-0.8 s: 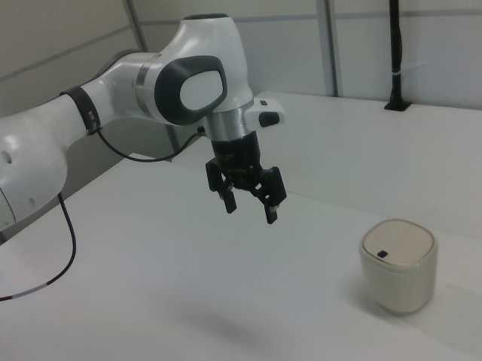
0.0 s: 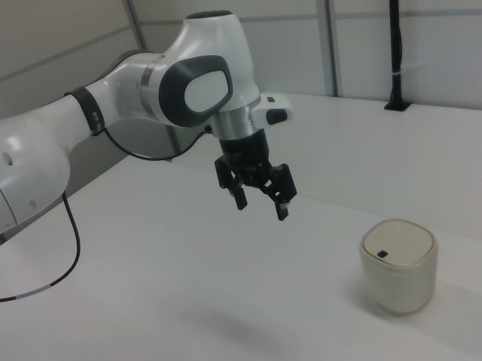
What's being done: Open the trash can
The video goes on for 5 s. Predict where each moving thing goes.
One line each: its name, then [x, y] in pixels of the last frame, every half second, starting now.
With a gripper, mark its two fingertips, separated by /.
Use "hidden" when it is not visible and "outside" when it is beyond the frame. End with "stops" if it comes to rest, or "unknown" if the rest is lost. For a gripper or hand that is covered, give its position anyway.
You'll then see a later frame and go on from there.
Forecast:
cream trash can lid: [398, 241] [398, 241] [398, 241] [400, 236] [405, 225] [410, 213] [411, 209] stops
gripper: [285, 218]/[247, 209] [330, 223]/[305, 216] [379, 237]/[375, 235] [390, 249]/[390, 248] [369, 224]/[363, 222] [322, 213]/[295, 204] [285, 214]/[249, 205] [281, 214]/[245, 206] [265, 221]/[229, 213] stops

